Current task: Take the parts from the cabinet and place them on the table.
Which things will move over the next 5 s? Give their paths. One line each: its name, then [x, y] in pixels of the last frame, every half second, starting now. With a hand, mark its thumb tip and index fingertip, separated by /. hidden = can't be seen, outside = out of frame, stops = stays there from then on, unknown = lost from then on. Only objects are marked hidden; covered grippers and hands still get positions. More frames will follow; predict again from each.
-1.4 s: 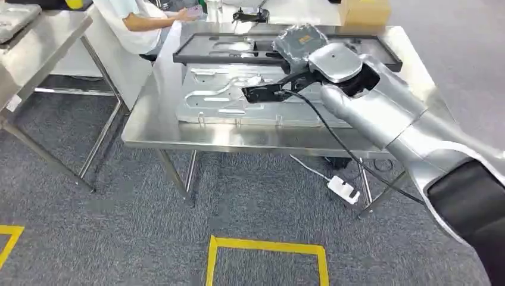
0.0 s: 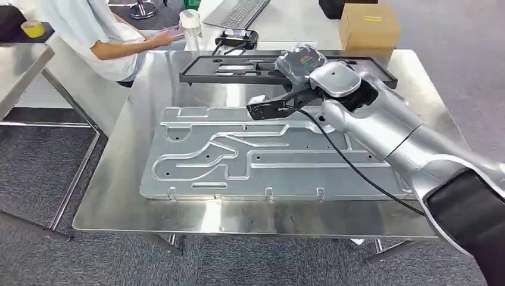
black plastic panel: [287, 70] [283, 76] [278, 83] [271, 95] [264, 112] [264, 120] [275, 130] [281, 134] [280, 126] [277, 114] [274, 102]
right robot hand: [272, 75]/[279, 62] [268, 81]/[274, 69] [266, 88]/[271, 76] [263, 98]/[267, 86] [264, 119]/[267, 108] [264, 127]/[268, 115] [267, 132]/[267, 108] [259, 137]/[265, 101] [259, 133]/[267, 99] [261, 128]/[269, 99] [262, 122]/[272, 99]

